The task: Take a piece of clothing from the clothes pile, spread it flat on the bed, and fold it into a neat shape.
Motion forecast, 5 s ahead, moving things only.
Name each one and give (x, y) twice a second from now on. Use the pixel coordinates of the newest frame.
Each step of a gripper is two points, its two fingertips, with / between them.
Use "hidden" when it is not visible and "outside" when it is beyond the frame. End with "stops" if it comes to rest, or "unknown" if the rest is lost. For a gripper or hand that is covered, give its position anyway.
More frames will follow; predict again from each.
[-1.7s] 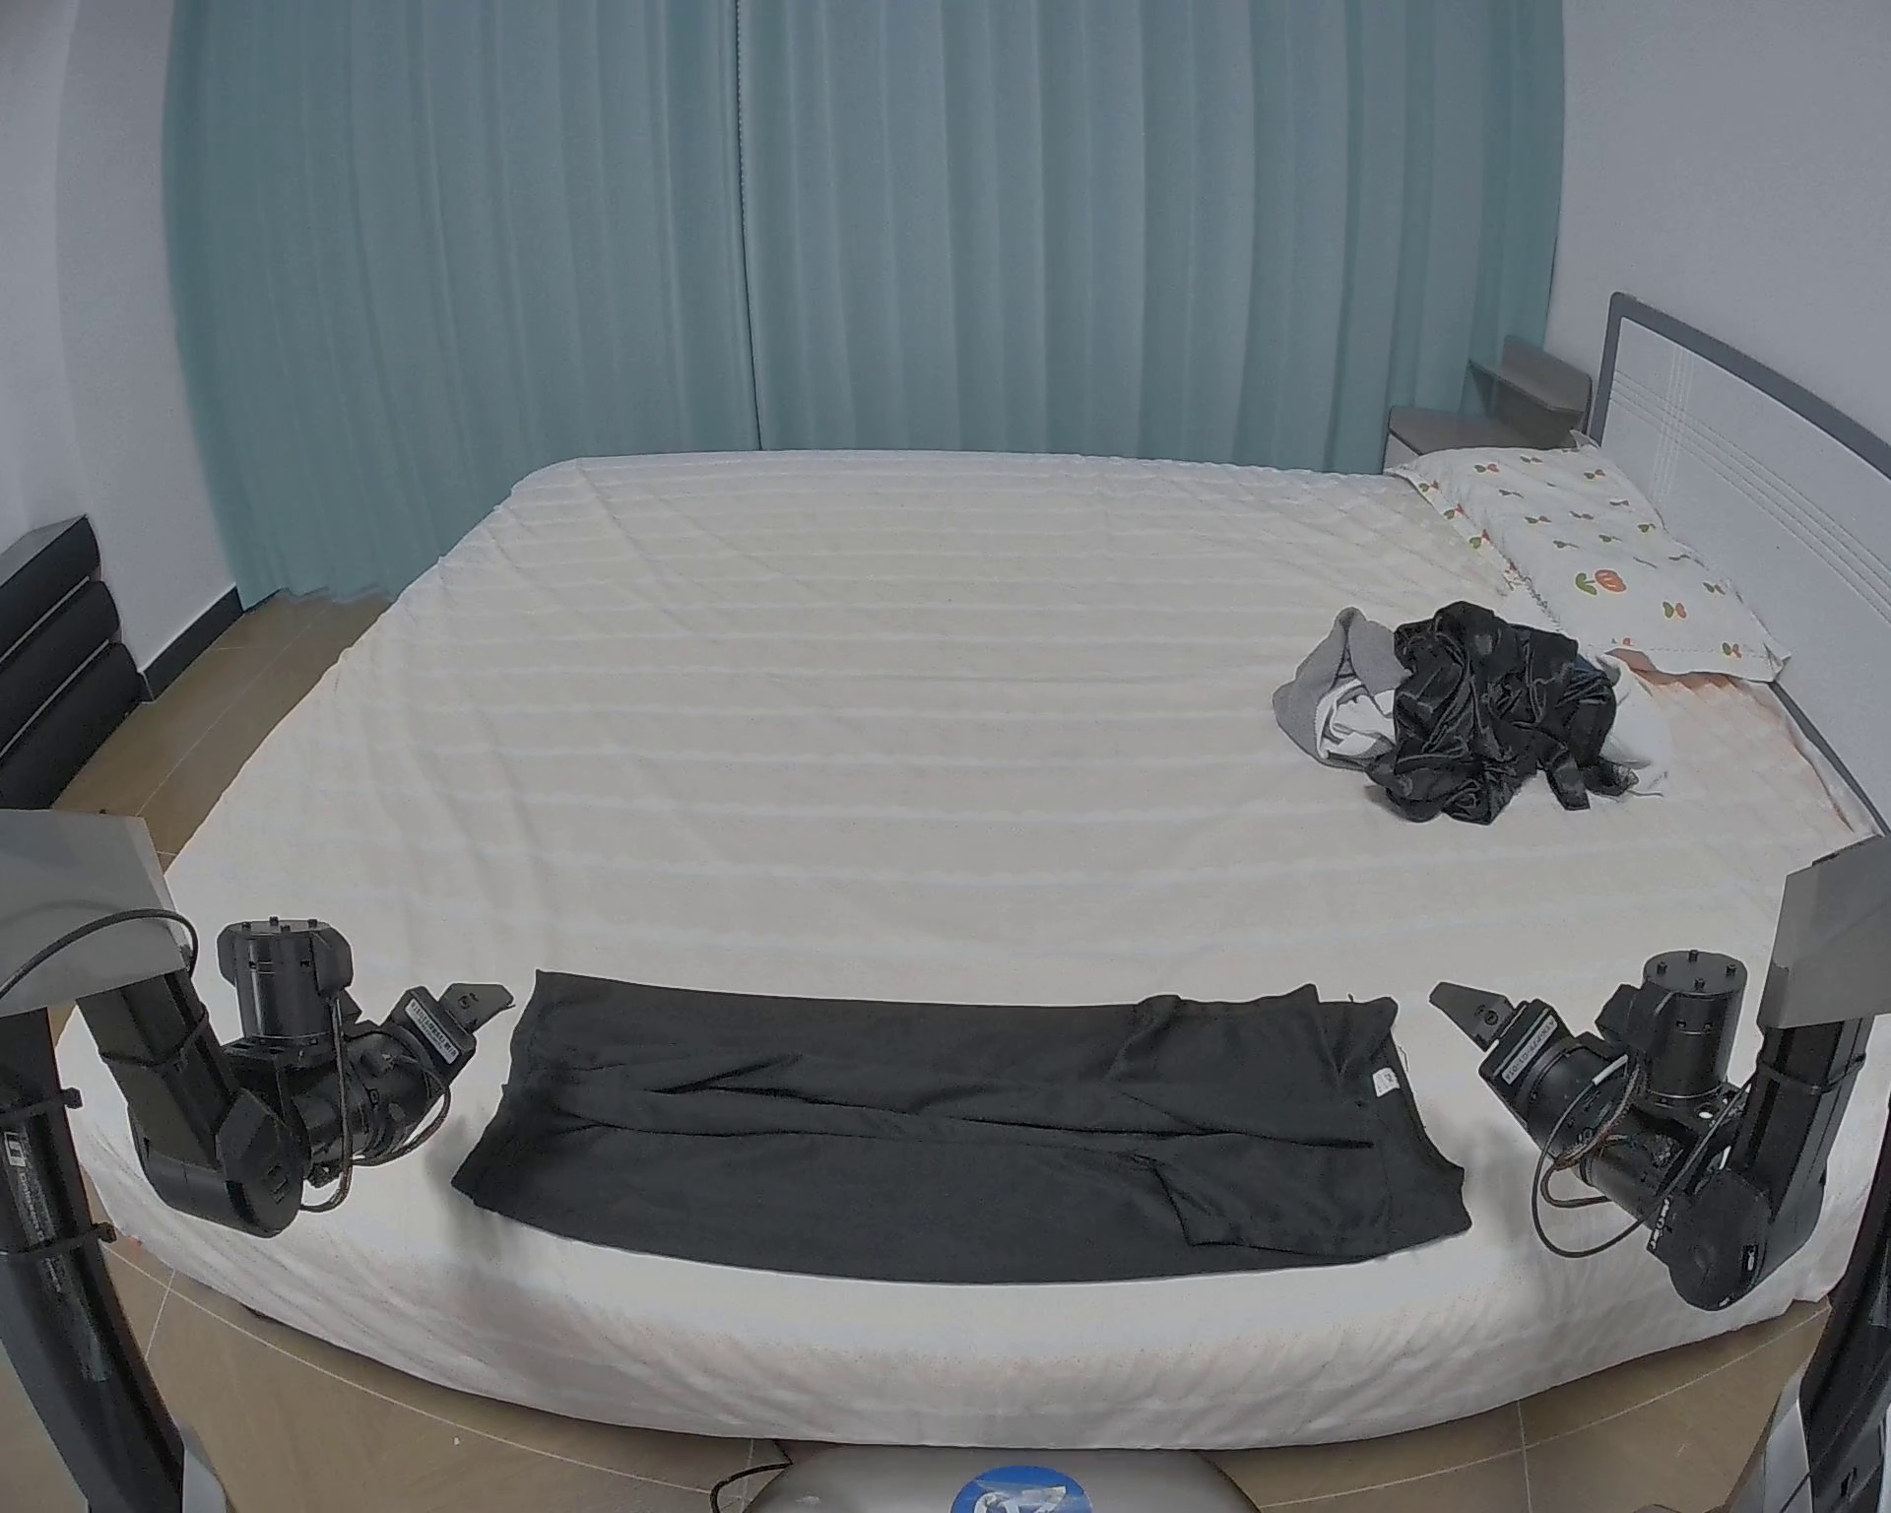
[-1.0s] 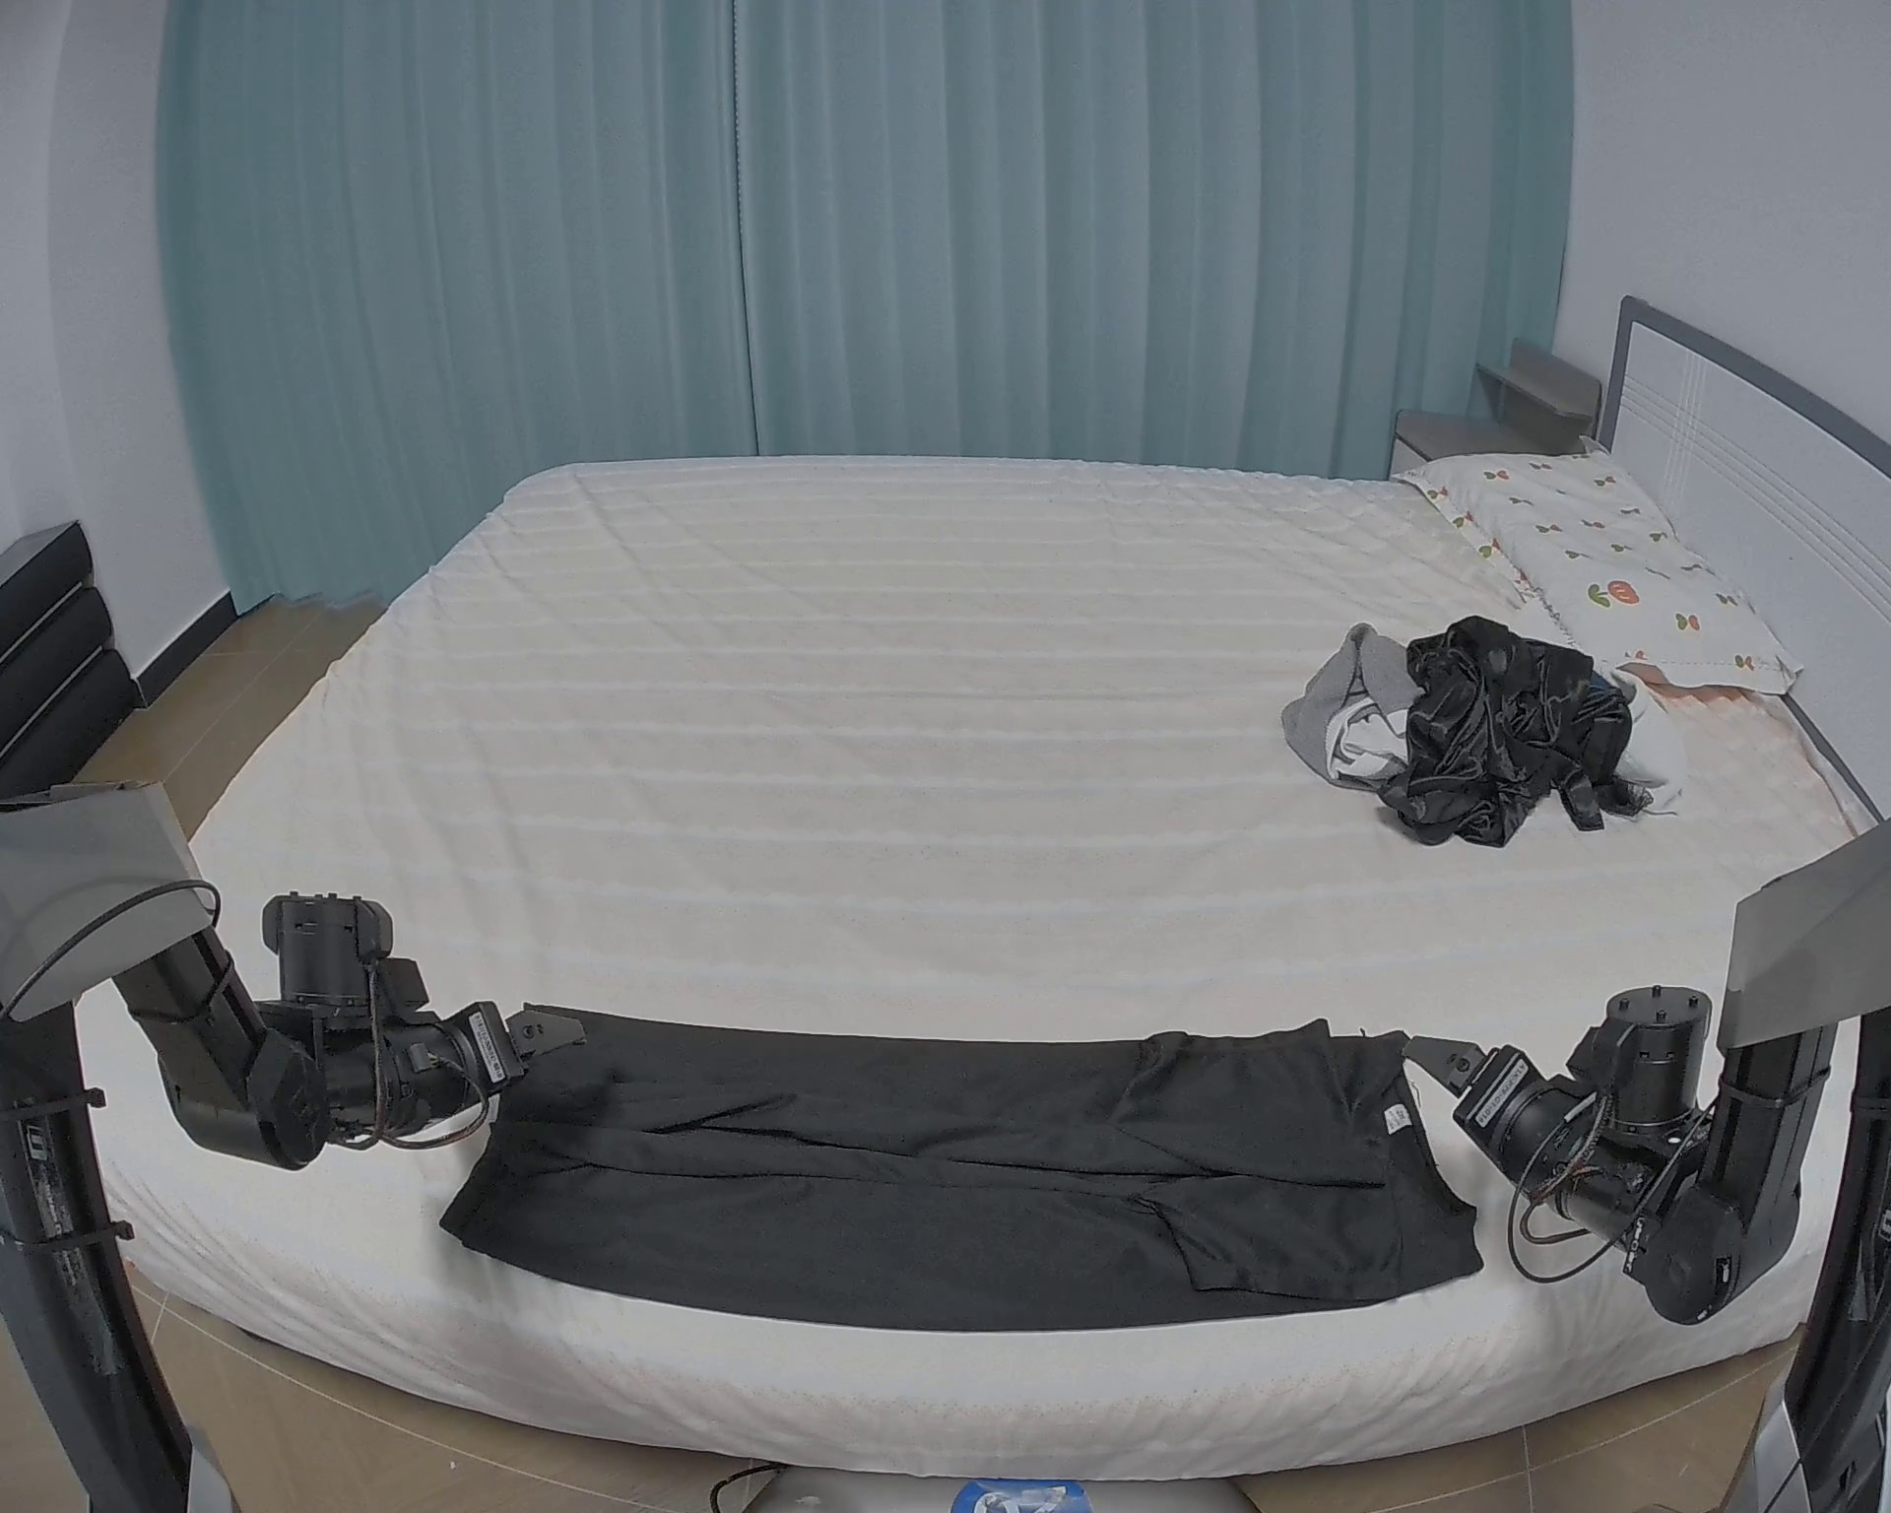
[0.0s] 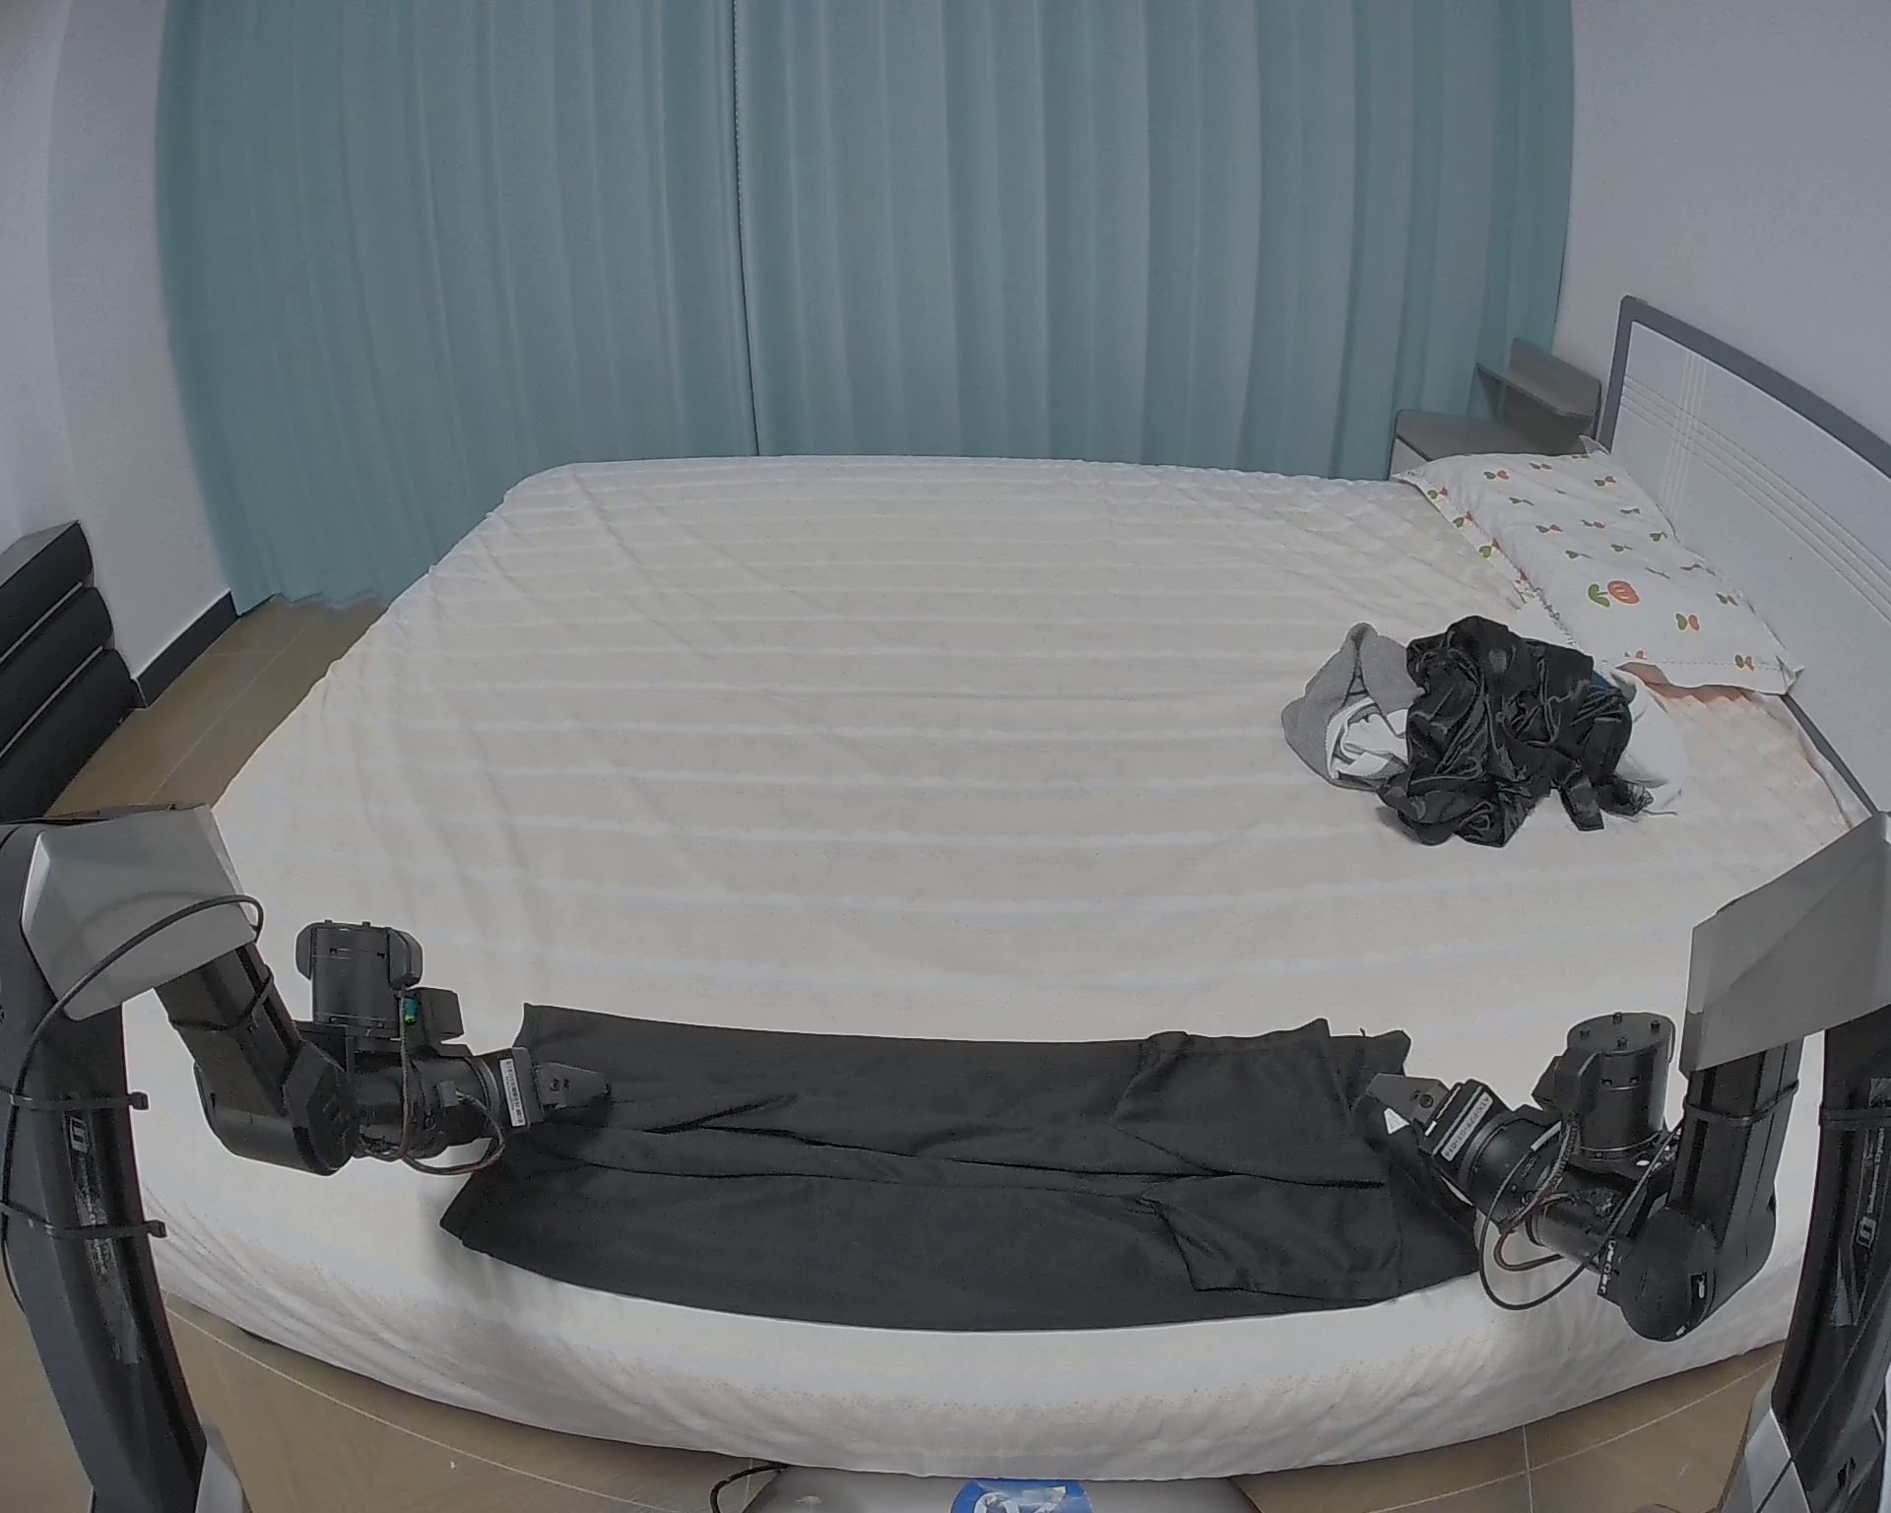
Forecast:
black trousers: (969, 1173) (969, 1173) (969, 1172) (968, 1162) (961, 1136) (947, 1121) (906, 1127) (843, 1134) (773, 1141) (724, 1143) (727, 1141)
robot's left gripper: (501, 1100)/(600, 1082) (547, 1097)/(554, 1096) (541, 1090)/(547, 1088) (543, 1077)/(550, 1075) (559, 1045)/(566, 1042) (584, 1013)/(591, 1009) (627, 1025)/(635, 1021) (777, 1006)/(786, 1002) (893, 1008)/(902, 1003) (828, 1066)/(938, 993) (685, 1085)/(781, 983)

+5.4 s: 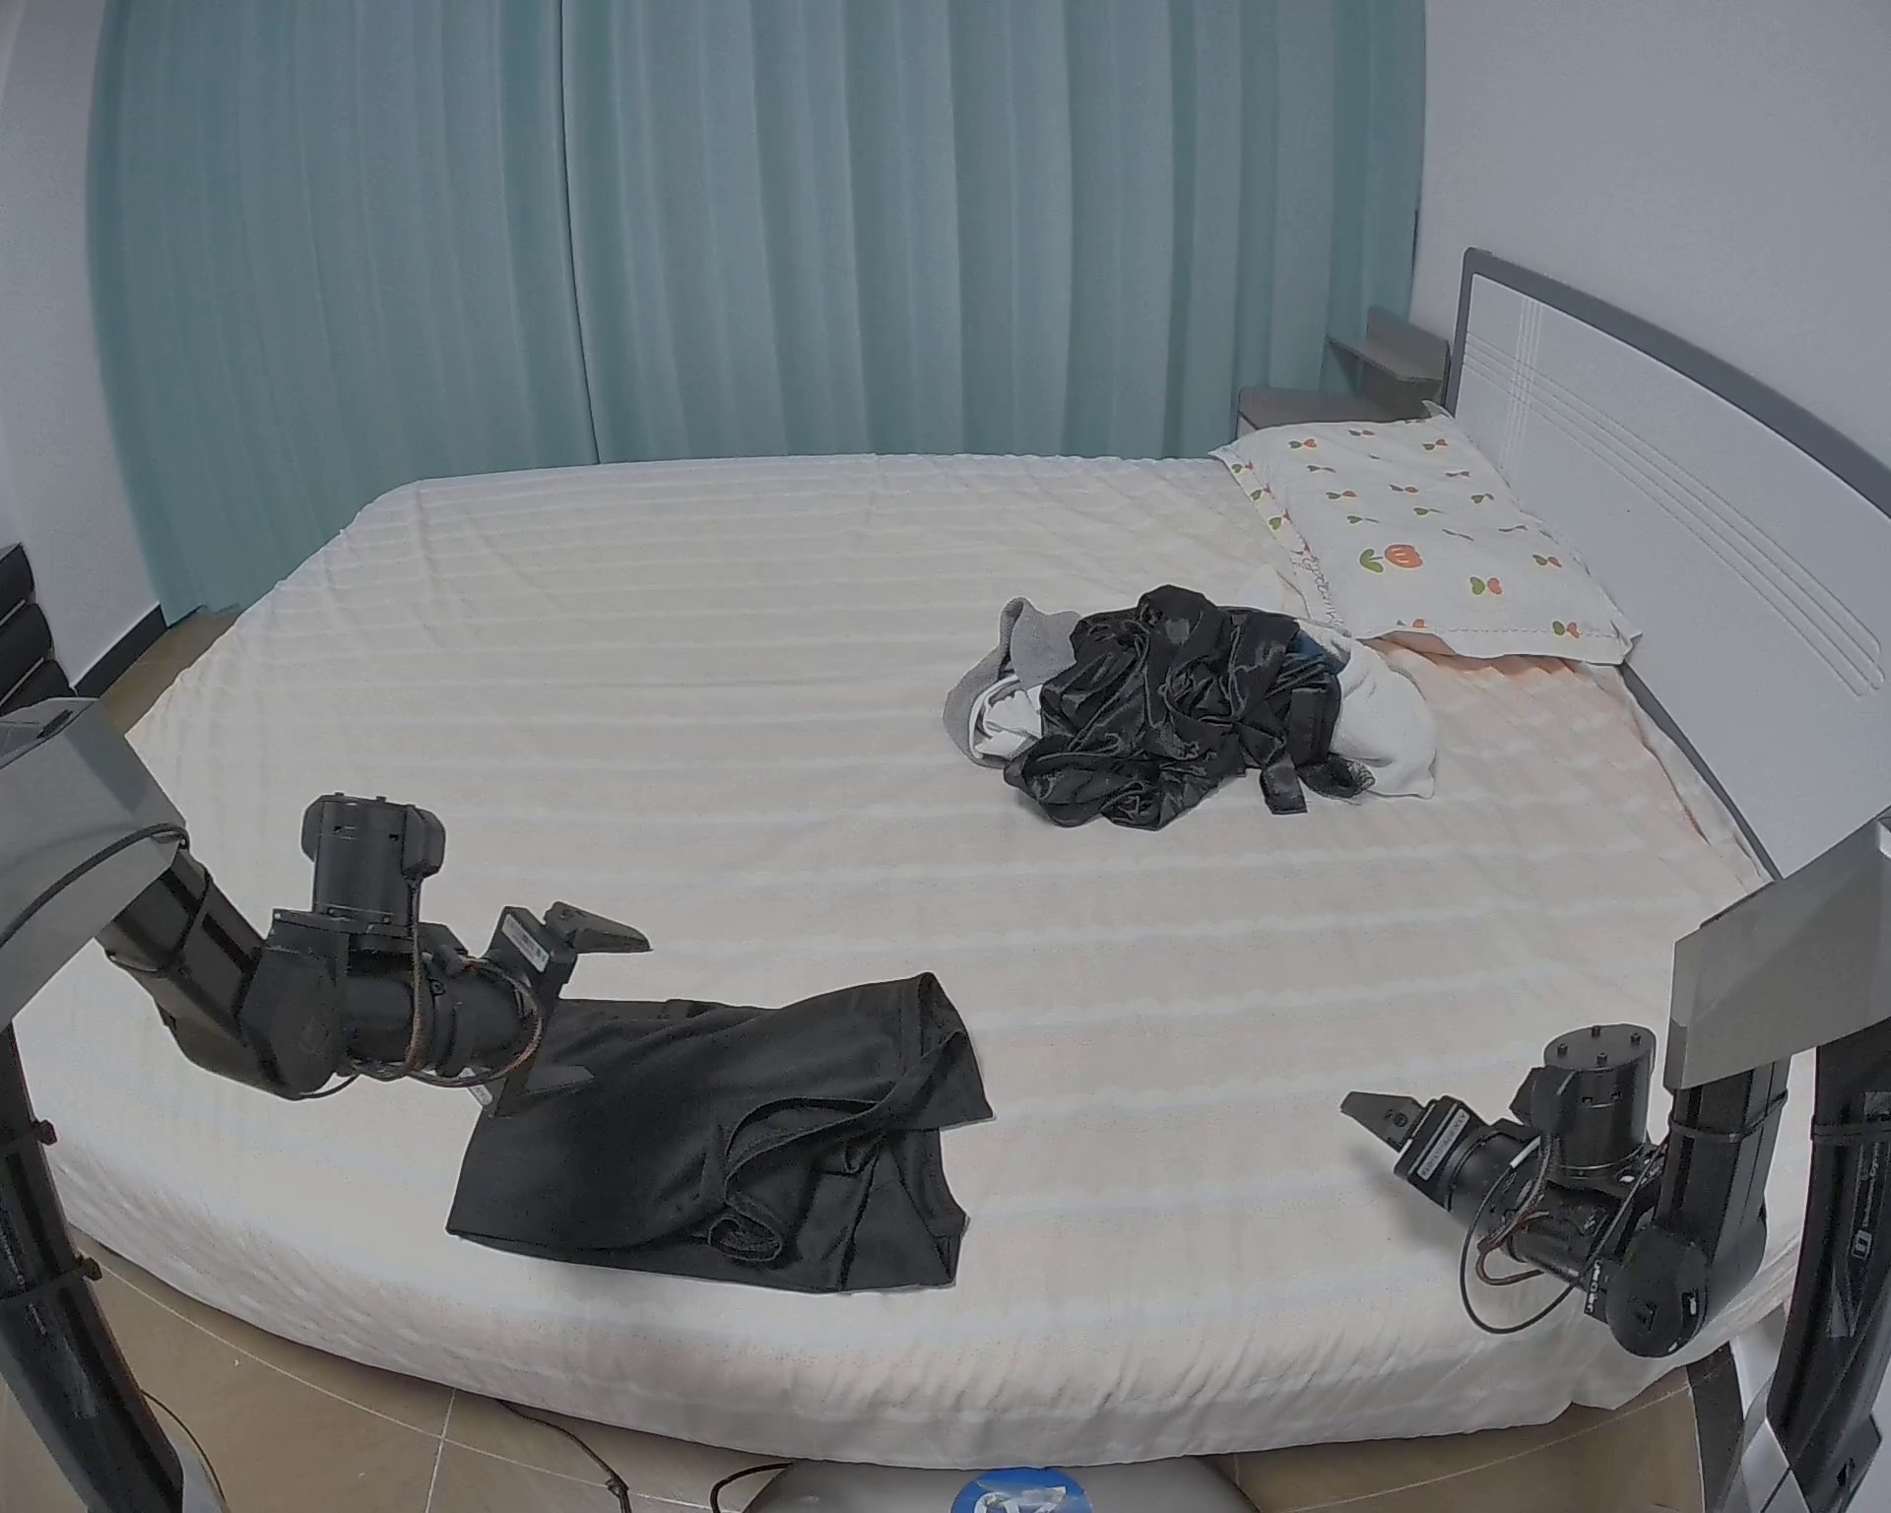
black trousers: (727, 1141) (847, 1141) (955, 1142) (1019, 1149) (1082, 1156) (1110, 1158) stops
robot's left gripper: (577, 1074)/(628, 947) (526, 1090)/(571, 965) (533, 1093)/(578, 972) (533, 1090)/(582, 973) (539, 1110)/(589, 995) stops
robot's right gripper: (1339, 1098)/(1421, 1162) (1228, 1101)/(1329, 1140) (1114, 1133)/(1230, 1148) (1116, 1122)/(1233, 1136) (1213, 1144)/(1224, 1146) (1261, 1157)/(1267, 1157) (1302, 1164)/(1308, 1162) (1265, 1209)/(1355, 1183) (1317, 1287)/(1402, 1219) (1328, 1299)/(1396, 1248) (1369, 1255)/(1374, 1252)

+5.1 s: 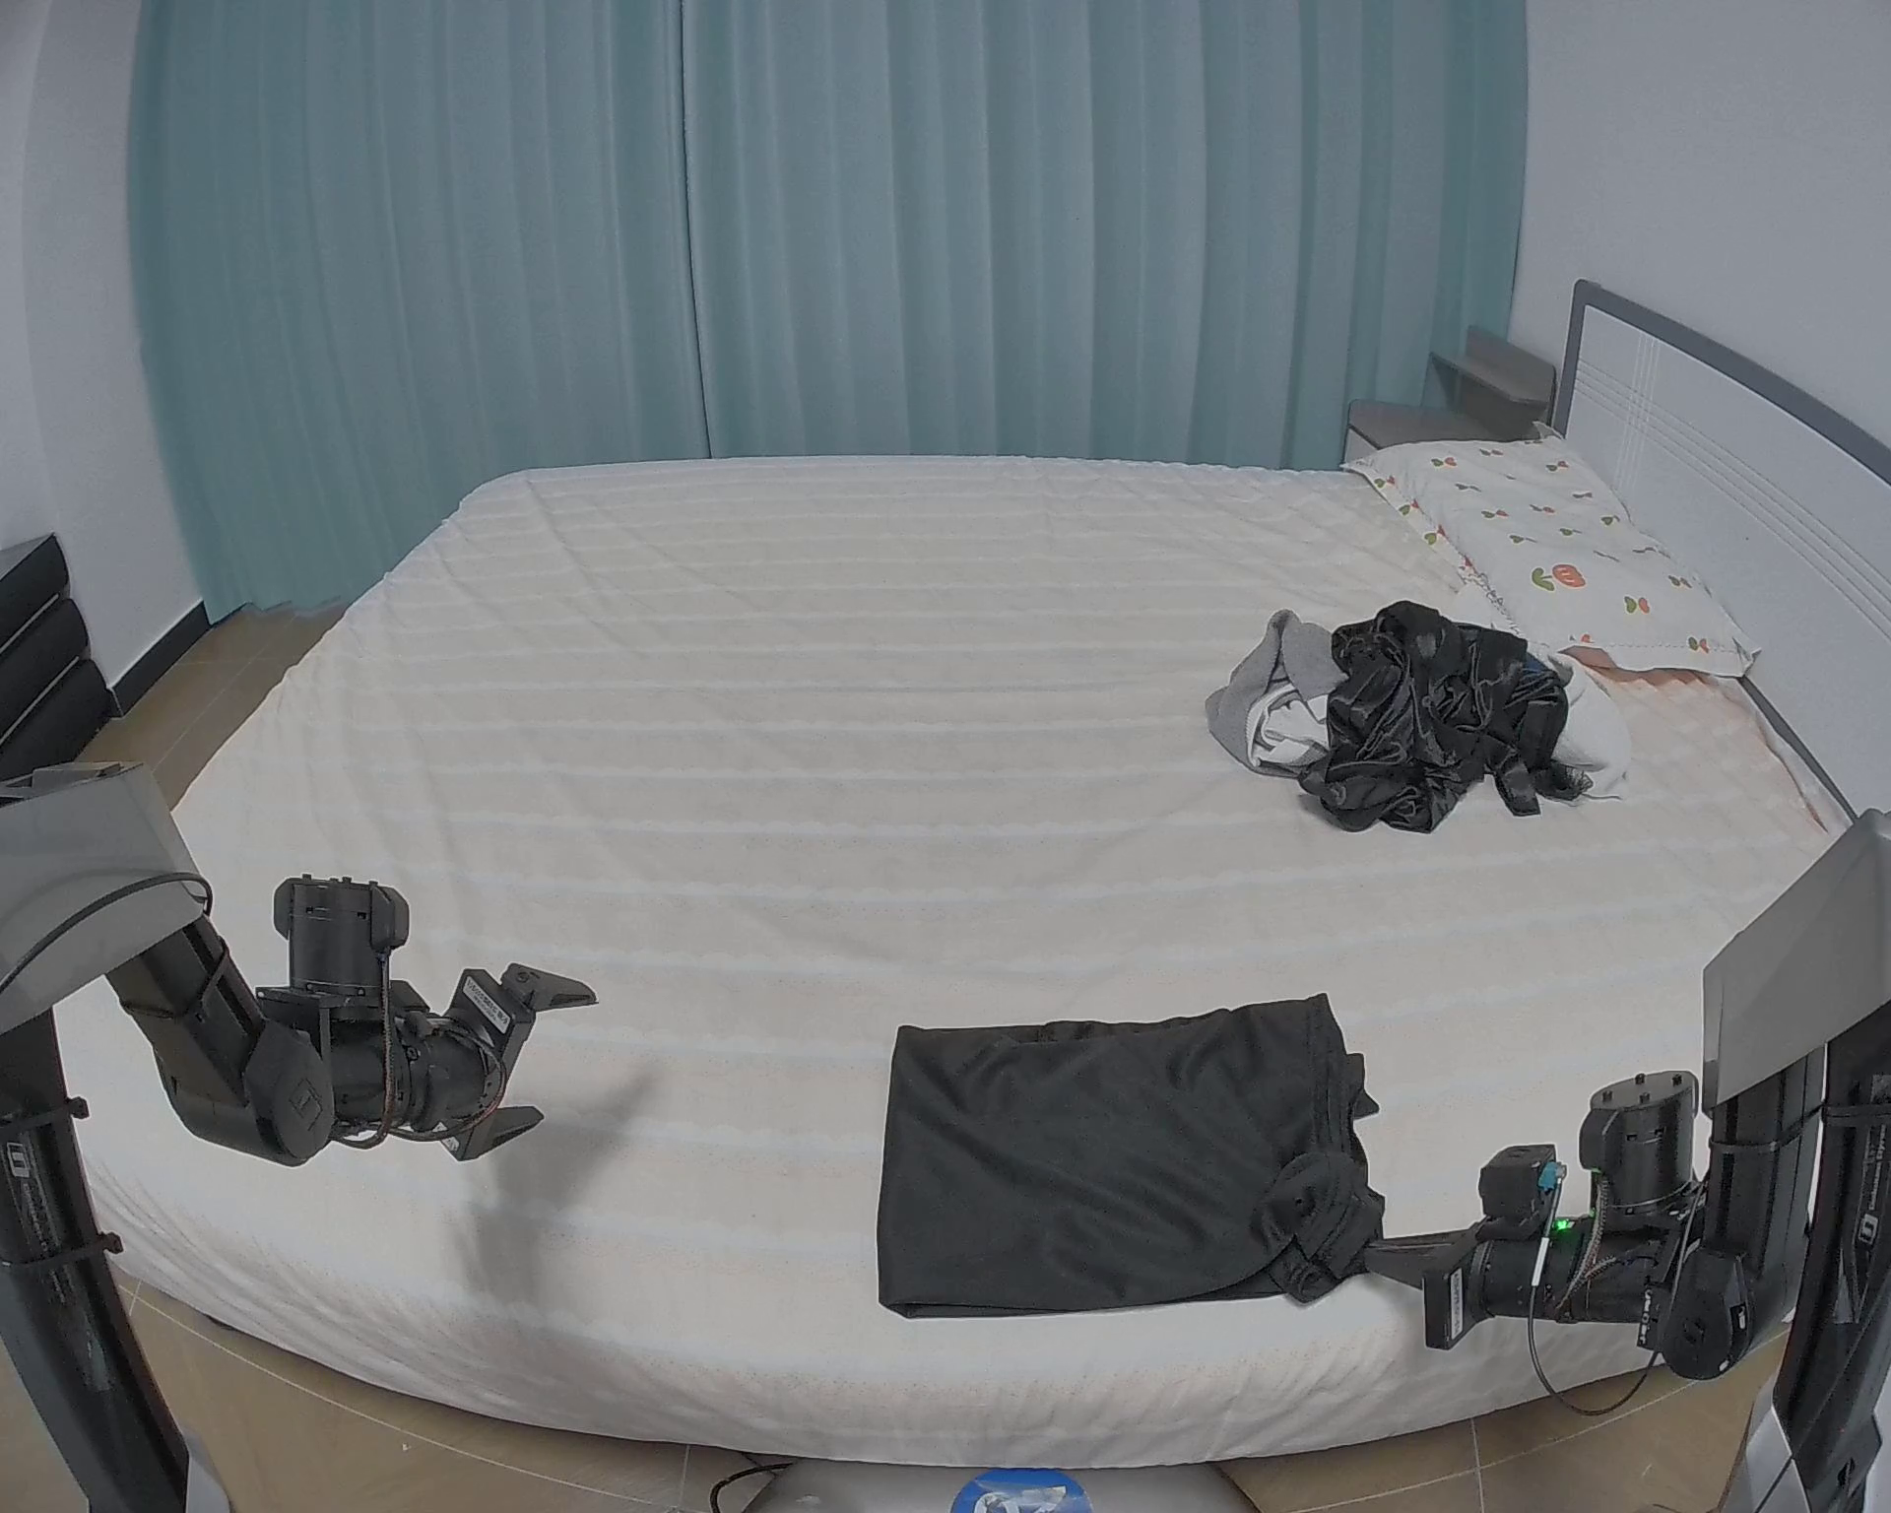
black trousers: (1123, 1158) (1123, 1158) (1124, 1158) (1125, 1156) (1126, 1153) (1128, 1151) (1129, 1156) (1129, 1158) (1130, 1183) (1132, 1202) (1132, 1203)
robot's right gripper: (1374, 1240)/(1380, 1236) (1367, 1247)/(1374, 1242) (1294, 1289)/(1388, 1219) (1346, 1252)/(1353, 1248) (1368, 1180)/(1375, 1175) (1384, 1175)/(1391, 1169) (1341, 1253)/(1434, 1185) (1400, 1135)/(1490, 1099) (1276, 979)/(1353, 1009) (1271, 999)/(1345, 1032) (1279, 1017)/(1352, 1048)

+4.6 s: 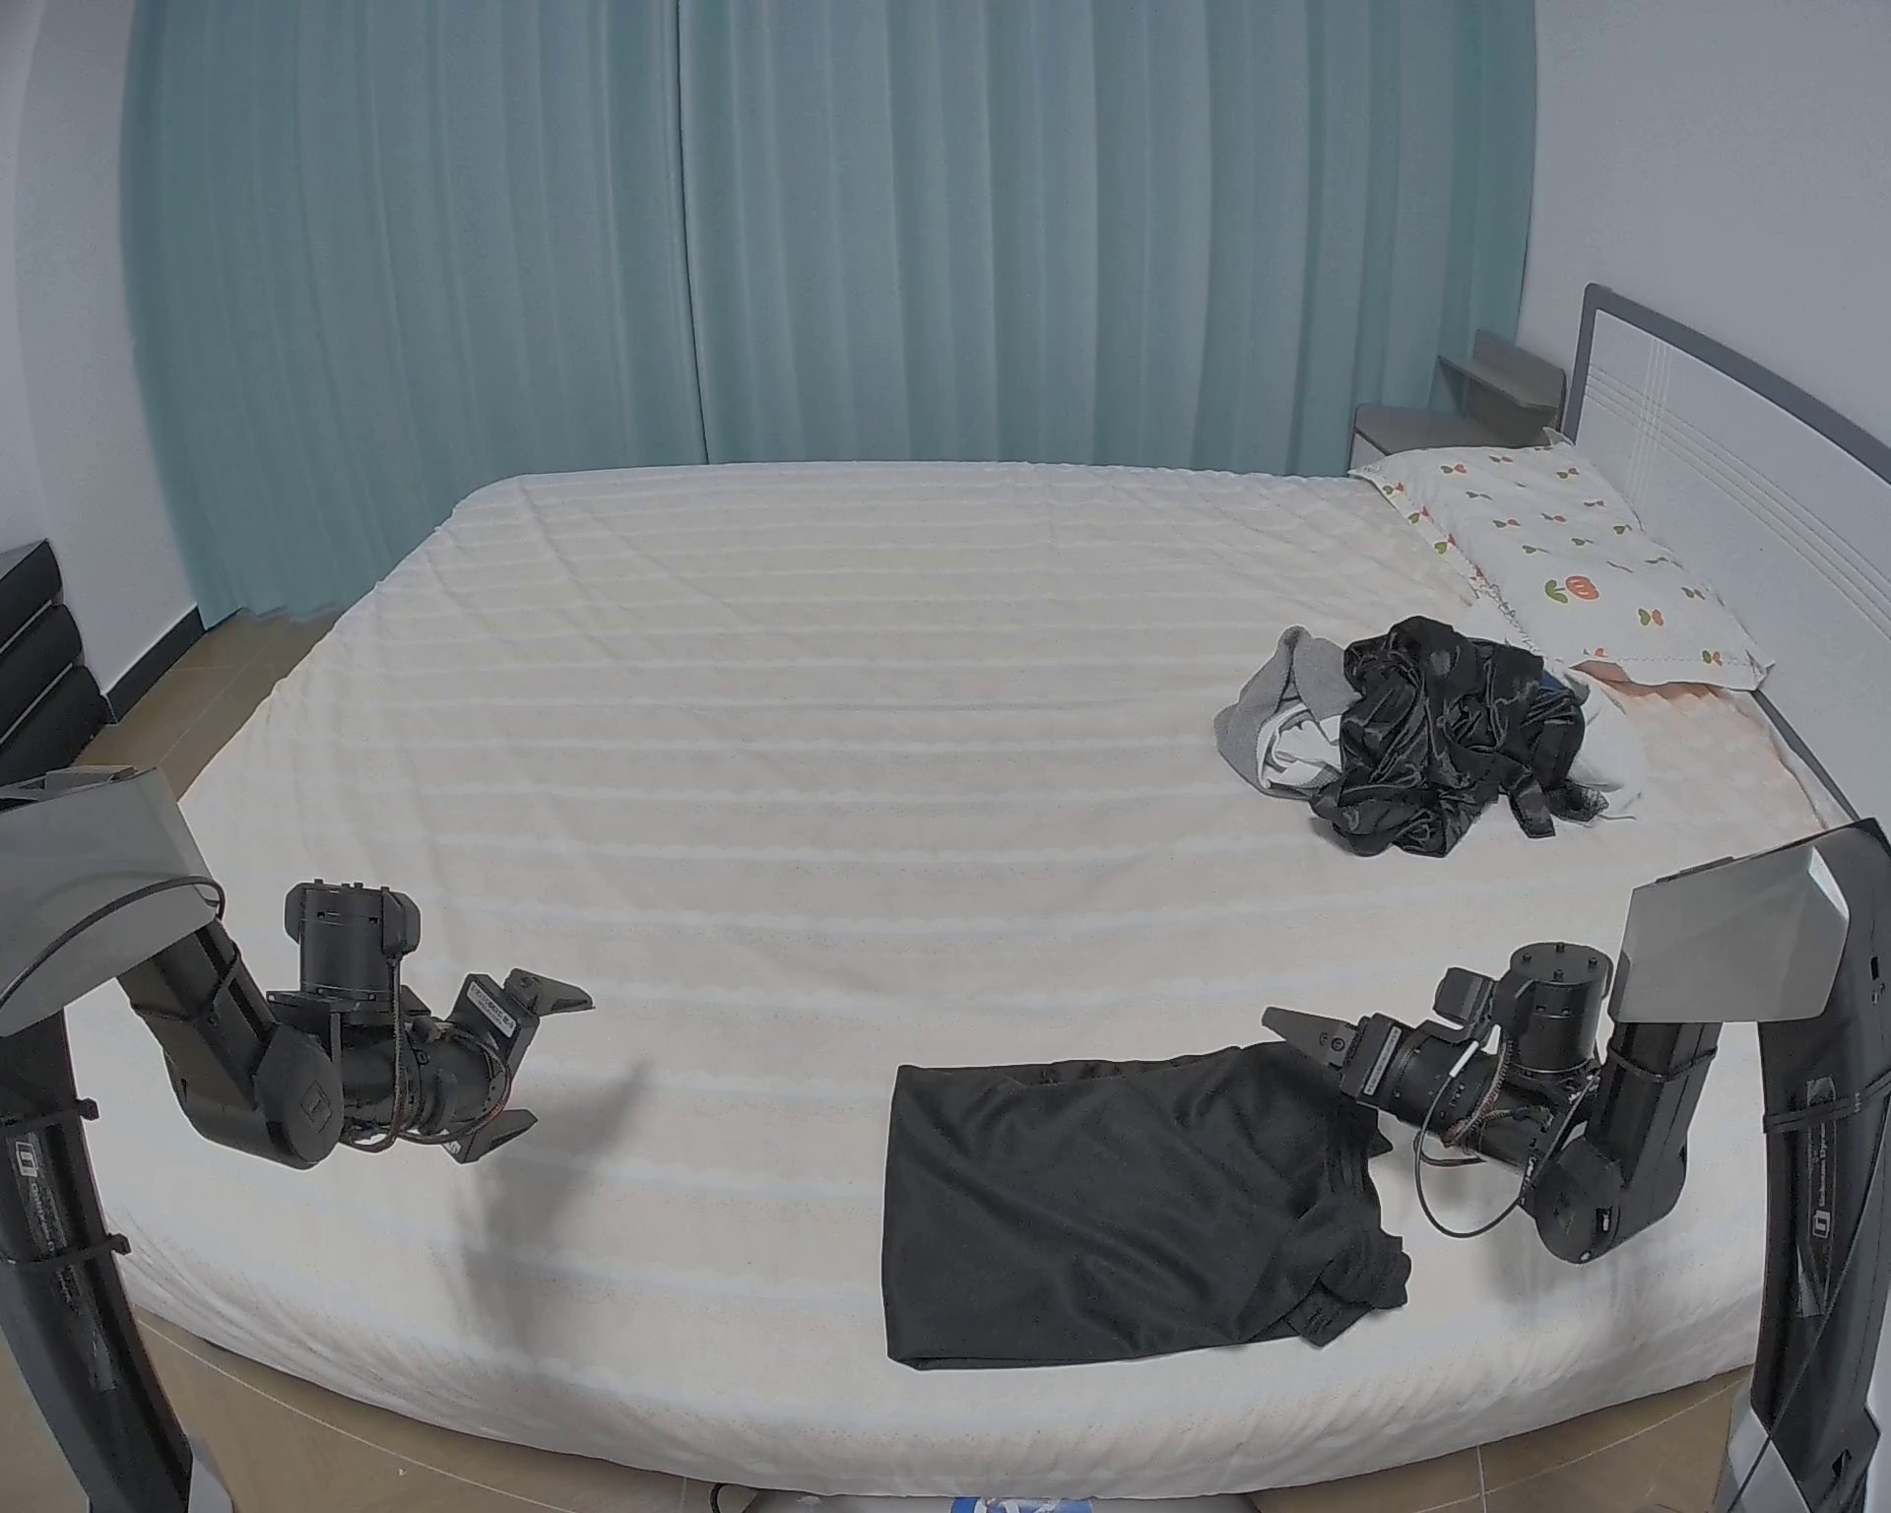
black trousers: (1132, 1203) (1132, 1203) (1138, 1197) (1139, 1194) (1140, 1191) (1138, 1183) (1126, 1105) (1123, 1081) stops
robot's right gripper: (1280, 1006)/(1354, 1038) (1282, 1025)/(1342, 1050) (1357, 1009)/(1361, 1012) (1367, 996)/(1371, 999) (1368, 996)/(1384, 1005) (1352, 1022)/(1424, 1062) (1314, 1144)/(1400, 1160) (1319, 1162)/(1419, 1142) (1356, 1145)/(1369, 1141) (1376, 1129)/(1382, 1127) (1416, 1141)/(1421, 1138)

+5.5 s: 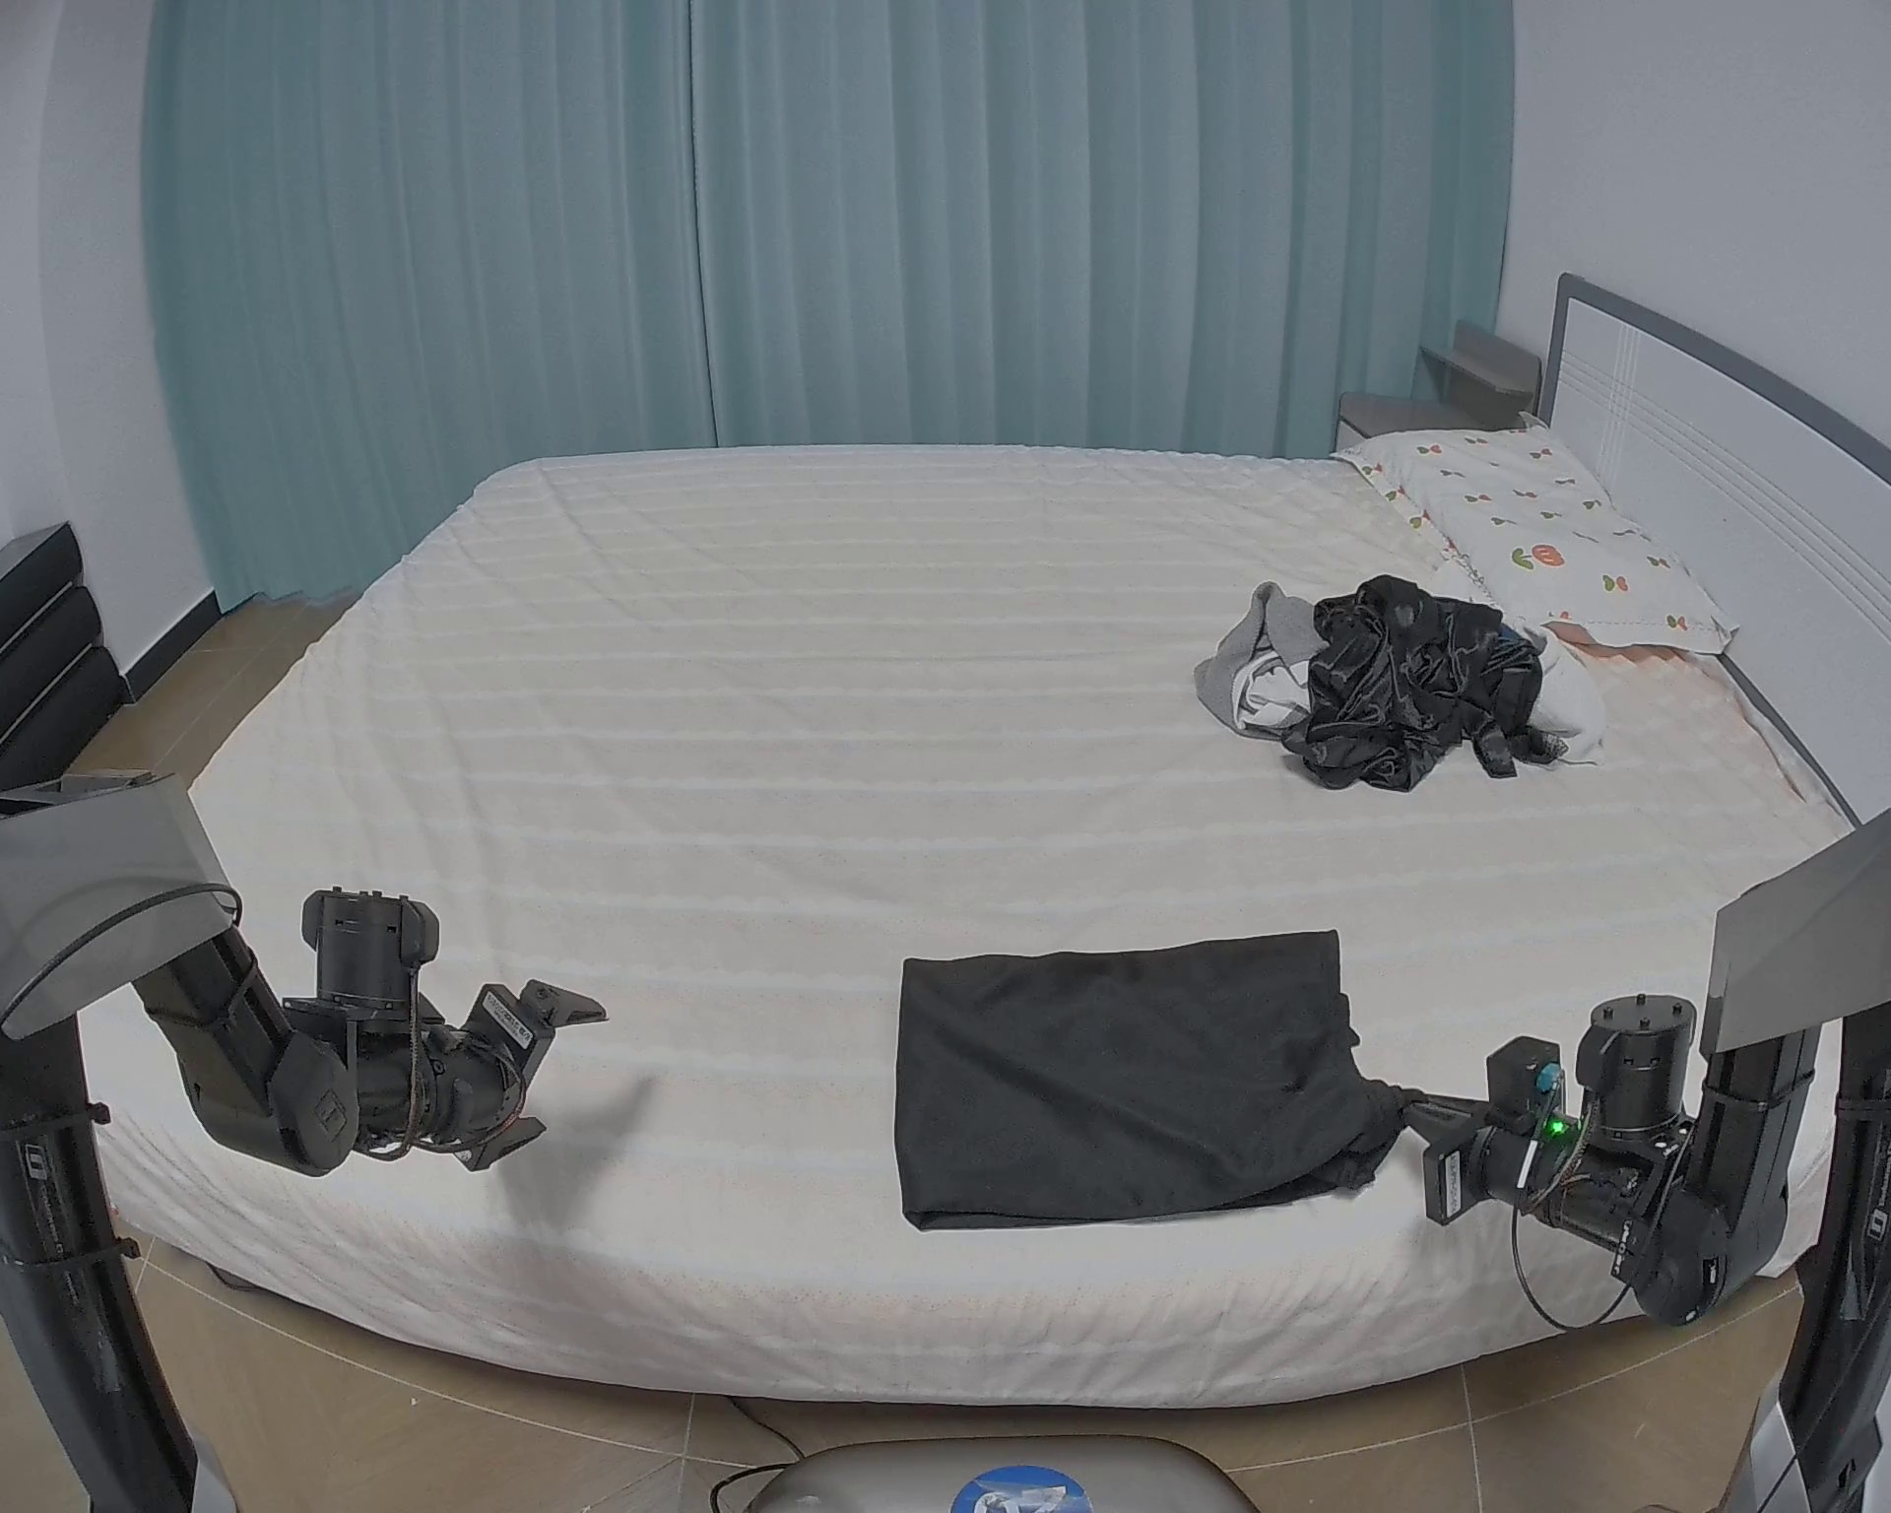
black trousers: (1135, 1079) (1139, 1081) (1140, 1081) (1142, 1095) (1145, 1117) (1149, 1124) (1152, 1120) (1155, 1118) (1152, 1120) (1151, 1112) (1141, 1073)
robot's left gripper: (542, 1120)/(600, 1011) (543, 1122)/(600, 1013) (543, 1119)/(600, 1010) (542, 1116)/(599, 1007) (536, 1116)/(594, 1007) (536, 1118)/(594, 1010) (537, 1118)/(596, 1010) (537, 1118)/(596, 1011) (539, 1114)/(598, 1007) (578, 1134)/(642, 1030) (610, 1139)/(674, 1032)
robot's right gripper: (1412, 1086)/(1418, 1082) (1422, 1113)/(1428, 1109) (1398, 1194)/(1463, 1147) (1403, 1075)/(1498, 1047) (1306, 938)/(1382, 975) (1294, 950)/(1346, 978) (1341, 949)/(1345, 952) (1342, 943)/(1351, 951) (1339, 918)/(1385, 990) (1359, 912)/(1400, 990) (1367, 906)/(1407, 984)

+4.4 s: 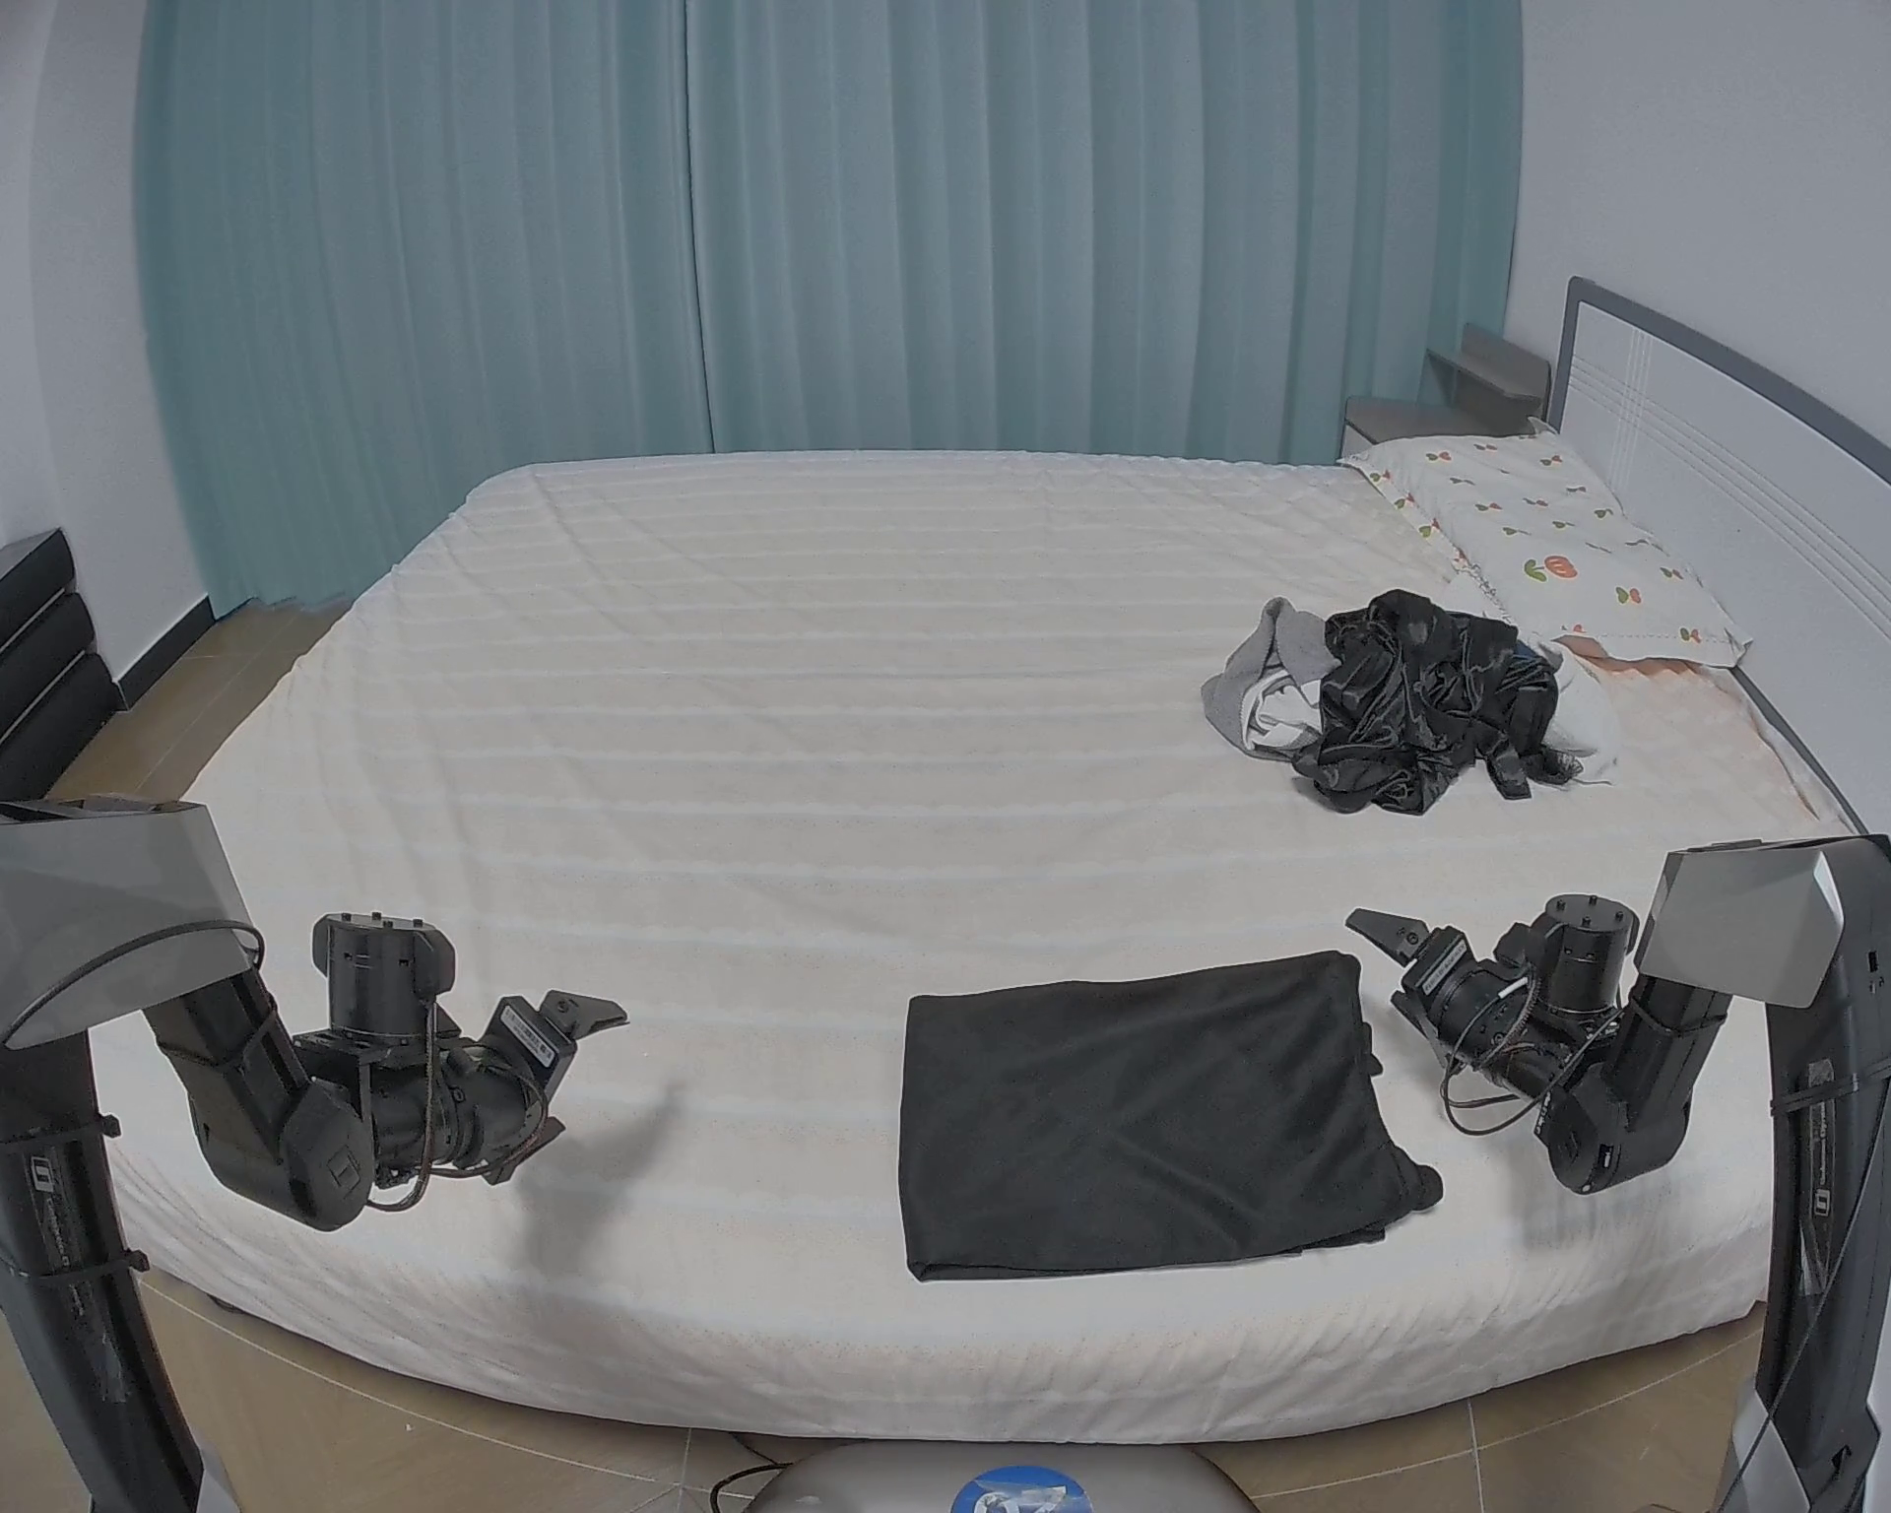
black trousers: (1152, 1120) (1143, 1081) (1102, 1059) (1006, 1061) (907, 1070) (904, 1099) (901, 1123) stops
robot's left gripper: (568, 1126)/(630, 1020) (595, 1140)/(660, 1035) (638, 1125)/(701, 1016) (642, 1114)/(703, 1003) (630, 1096)/(691, 985) (610, 1049)/(674, 945) (634, 1006)/(710, 919) (662, 1020)/(738, 937) (703, 996)/(708, 991) (688, 996)/(693, 991) (689, 1002)/(694, 996)
robot's right gripper: (1359, 910)/(1400, 988) (1367, 908)/(1406, 986) (1369, 906)/(1409, 984) (1364, 906)/(1404, 984) (1354, 917)/(1396, 993) (1348, 924)/(1392, 999) (1329, 944)/(1378, 1013) (1311, 959)/(1361, 1026) (1306, 963)/(1357, 1030) (1297, 965)/(1350, 1027) (1188, 964)/(1253, 1020)

